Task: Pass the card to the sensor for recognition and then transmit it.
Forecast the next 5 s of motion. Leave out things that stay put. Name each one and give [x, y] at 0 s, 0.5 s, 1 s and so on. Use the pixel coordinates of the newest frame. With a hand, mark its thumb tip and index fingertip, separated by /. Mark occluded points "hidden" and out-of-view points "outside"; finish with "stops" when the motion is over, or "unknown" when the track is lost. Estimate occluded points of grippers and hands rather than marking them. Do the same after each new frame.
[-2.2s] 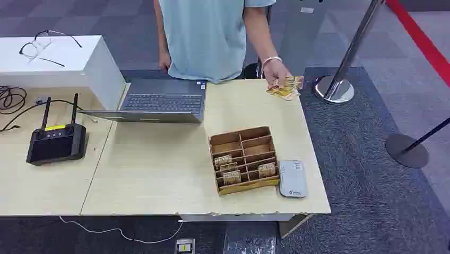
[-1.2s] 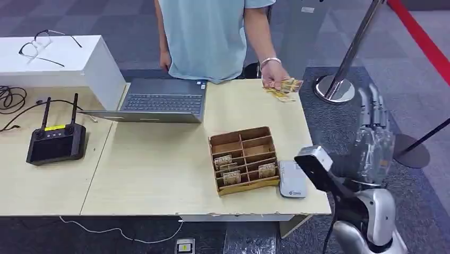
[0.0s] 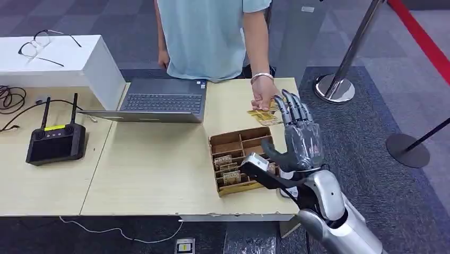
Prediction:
yellow printed card: [262, 114] [261, 121] [262, 130] [269, 137] [284, 147] [288, 153] [292, 160] [296, 165] [299, 167] stops
small stack of yellow cards: [266, 118] [271, 119] [265, 110] [242, 94] [235, 86] [236, 89] [238, 92] [239, 93] [238, 94] [237, 94] [235, 95]
five-fingered robot hand: [264, 142]/[276, 97] [265, 139]/[269, 110] [269, 133]/[266, 127] [275, 139]/[273, 133] [288, 149]/[286, 143] [291, 156]/[289, 148] [295, 162]/[293, 154] [298, 166]/[297, 158] [301, 169]/[299, 161] [301, 171]/[300, 163] [302, 173]/[301, 166]
human hand on the right: [265, 109]/[273, 112] [264, 115]/[272, 118] [254, 113]/[264, 115] [241, 94]/[245, 98] [243, 88]/[236, 93] [239, 89]/[240, 94] [234, 91]/[244, 95] [233, 91]/[245, 96] [232, 91]/[244, 97] [231, 92]/[241, 98] [229, 93]/[239, 99]

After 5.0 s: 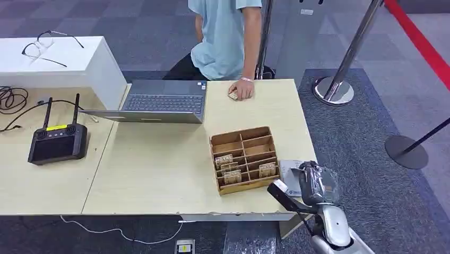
yellow printed card: [301, 170] [300, 171] [301, 169] [297, 157] [287, 128] [274, 108] [264, 102] [259, 103] [252, 105] [241, 96] [231, 97]
small stack of yellow cards: [235, 95] [235, 95] [235, 95] [238, 95] [239, 95] [239, 87] [245, 88] [250, 100] [250, 109] [242, 93] [236, 87]
five-fingered robot hand: [302, 173]/[301, 166] [302, 176]/[300, 169] [302, 174]/[300, 167] [300, 159]/[299, 151] [291, 130]/[290, 122] [278, 111]/[276, 102] [269, 104]/[266, 94] [263, 105]/[259, 94] [255, 108]/[251, 97] [254, 123]/[249, 94] [265, 137]/[260, 96]
human hand on the right: [229, 93]/[239, 99] [229, 92]/[239, 99] [230, 92]/[241, 99] [233, 94]/[244, 100] [233, 94]/[245, 99] [234, 82]/[238, 93] [250, 82]/[244, 97] [259, 93]/[252, 109] [254, 101]/[251, 117] [239, 94]/[241, 103] [234, 90]/[236, 96]

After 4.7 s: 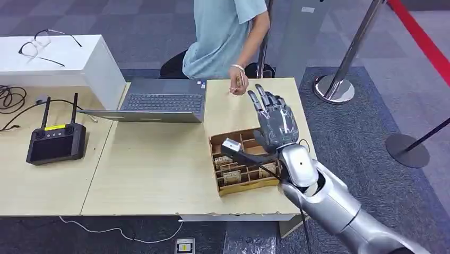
yellow printed card: [236, 89] [229, 102] [226, 102] [225, 102] [225, 102] [224, 103] [223, 103] stops
small stack of yellow cards: [239, 82] [233, 91] [232, 92] [232, 92] [232, 92] [233, 93] [230, 94] [224, 96] [222, 97] stops
five-fingered robot hand: [256, 132]/[250, 92] [271, 140]/[267, 99] [346, 153]/[357, 100] [358, 162]/[370, 108] [327, 170]/[334, 119] [296, 177]/[297, 130] [277, 185]/[276, 140] [267, 193]/[264, 150] [259, 187]/[256, 145] [255, 171]/[252, 129] [259, 175]/[260, 134]
human hand on the left: outside outside outside outside outside outside outside [167, 55]/[163, 58] [174, 61]/[169, 65] [176, 68]/[172, 72] outside
human hand on the right: [233, 88]/[236, 93] [234, 91]/[236, 98] [233, 91]/[235, 98] [232, 91]/[235, 99] [233, 91]/[236, 99] [234, 91]/[237, 99] [229, 91]/[234, 101] [222, 92]/[229, 104] [219, 91]/[227, 103] [218, 92]/[225, 105] [217, 94]/[225, 107]

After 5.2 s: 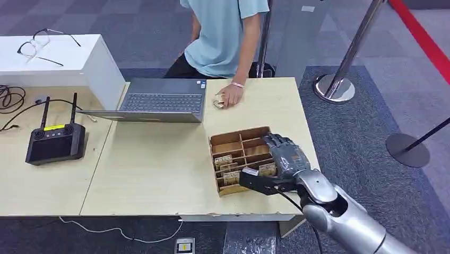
five-fingered robot hand: [262, 179]/[264, 138] [268, 175]/[266, 143] [270, 172]/[266, 150] [271, 171]/[266, 156] [269, 169]/[265, 152] [265, 167]/[260, 148] [264, 175]/[259, 156] [265, 178]/[261, 162] [266, 179]/[263, 166] [264, 179]/[261, 165] [261, 180]/[257, 155]

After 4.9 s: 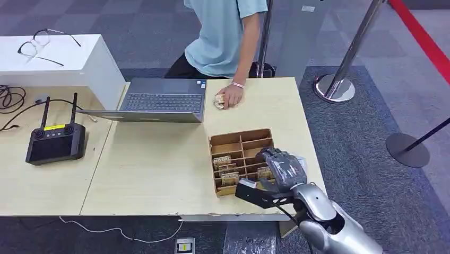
five-fingered robot hand: [262, 180]/[257, 156] [260, 177]/[255, 153] [262, 177]/[258, 155] [265, 177]/[261, 155] [269, 173]/[265, 151] [272, 175]/[268, 155] [272, 180]/[268, 160] [273, 182]/[269, 162] [273, 182]/[270, 164] [271, 177]/[269, 170] [271, 176]/[269, 169]

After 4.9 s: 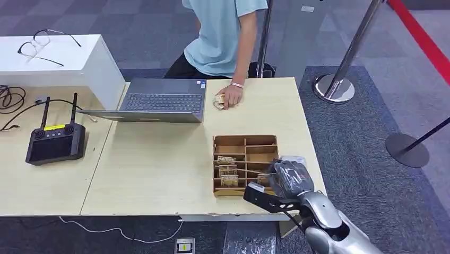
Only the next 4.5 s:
yellow printed card: [221, 102] [221, 102] [221, 102] [229, 93] [246, 100] [249, 105] hidden hidden hidden [226, 74]
tan hotel key card: [266, 180] [268, 171] [266, 152] [261, 134] [257, 115] [250, 104] [246, 104] [240, 101] [232, 94] [224, 87]
small stack of yellow cards: [221, 99] [221, 99] [221, 99] [229, 91] [246, 98] [251, 104] hidden hidden hidden [226, 73]
five-fingered robot hand: [271, 177]/[269, 170] [274, 174]/[271, 166] [270, 155]/[269, 148] [265, 136]/[264, 130] [262, 118]/[260, 111] [257, 106]/[255, 98] [252, 106]/[249, 97] [254, 112]/[249, 95] [260, 118]/[251, 90] [266, 125]/[252, 84]
human hand on the right: [217, 94]/[226, 107] [217, 94]/[226, 107] [217, 94]/[226, 107] [225, 88]/[232, 104] [254, 93]/[249, 111] [261, 97]/[252, 113] [252, 101]/[246, 114] [243, 98]/[240, 108] [235, 89]/[235, 98] [226, 81]/[231, 87]

